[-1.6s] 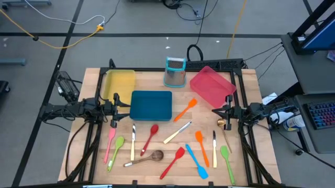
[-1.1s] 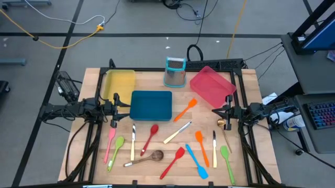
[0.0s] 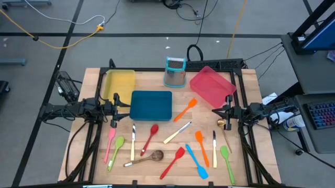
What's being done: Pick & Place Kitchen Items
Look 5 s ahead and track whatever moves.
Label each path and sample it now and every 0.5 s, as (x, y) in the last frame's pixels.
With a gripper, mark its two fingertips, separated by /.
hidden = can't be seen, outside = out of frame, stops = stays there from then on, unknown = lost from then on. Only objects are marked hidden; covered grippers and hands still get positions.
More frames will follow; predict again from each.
robot's left gripper: (132, 107)/(131, 114) (132, 107)/(131, 114) (132, 107)/(131, 114) (132, 107)/(131, 114) (132, 107)/(131, 114) (132, 107)/(131, 114) (132, 107)/(131, 114) (132, 107)/(131, 114) (132, 106)/(131, 114) (132, 106)/(131, 114) (126, 95)/(128, 102)

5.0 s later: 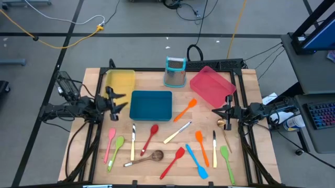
robot's left gripper: (126, 95)/(128, 102) (126, 94)/(127, 102) (133, 96)/(134, 104) (138, 98)/(139, 106) (140, 99)/(141, 106) (142, 102)/(144, 109) (148, 111)/(147, 119) (145, 124)/(143, 132) (143, 127)/(143, 135) (148, 133)/(149, 140) (149, 134)/(152, 139)
robot's right gripper: (212, 112)/(212, 111) (212, 112)/(212, 111) (212, 112)/(212, 111) (212, 112)/(212, 111) (213, 111)/(213, 110) (218, 106)/(218, 106) (213, 121)/(212, 118) (186, 132)/(184, 125) (178, 130)/(177, 125) (177, 129)/(177, 124) (177, 128)/(177, 122)

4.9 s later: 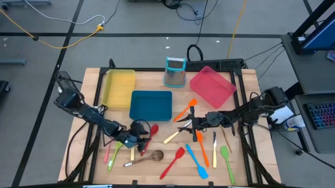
red silicone spoon: (150, 139) (150, 139) (150, 138) (147, 137) (138, 125) (123, 101) (117, 89) (122, 86) stops
robot's left gripper: (149, 134)/(152, 139) (149, 134)/(152, 139) (150, 135)/(151, 136) (152, 137)/(152, 137) (142, 122)/(143, 122) (124, 94)/(125, 94) (117, 84)/(118, 84) (121, 85)/(122, 86) (123, 85)/(124, 86) (123, 84)/(125, 86) (126, 88)/(129, 90)

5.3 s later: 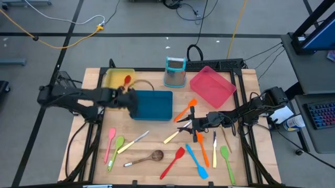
wooden spoon: (146, 158) (146, 158) (146, 158) (146, 158) (146, 158) (148, 155) (145, 139) (133, 115) (127, 103) (122, 90) (117, 80)
robot's left gripper: (136, 101)/(137, 104) (148, 133)/(148, 137) (148, 151)/(148, 155) (142, 159)/(142, 162) (142, 158)/(143, 161) (145, 154)/(145, 156) (143, 139)/(143, 141) (130, 115)/(131, 117) (119, 96)/(121, 97) (115, 88)/(117, 88) (113, 83)/(115, 84)

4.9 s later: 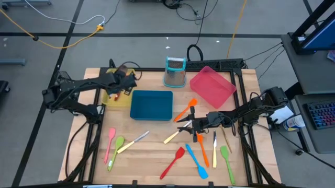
robot's left gripper: (115, 83)/(117, 84) (115, 86)/(116, 86) (113, 89)/(115, 90) (113, 90)/(115, 91) (113, 89)/(116, 91) (119, 87)/(122, 89) (120, 104)/(123, 106) (118, 125)/(121, 127) (117, 145)/(119, 147) (111, 154)/(114, 156) (112, 152)/(115, 154)

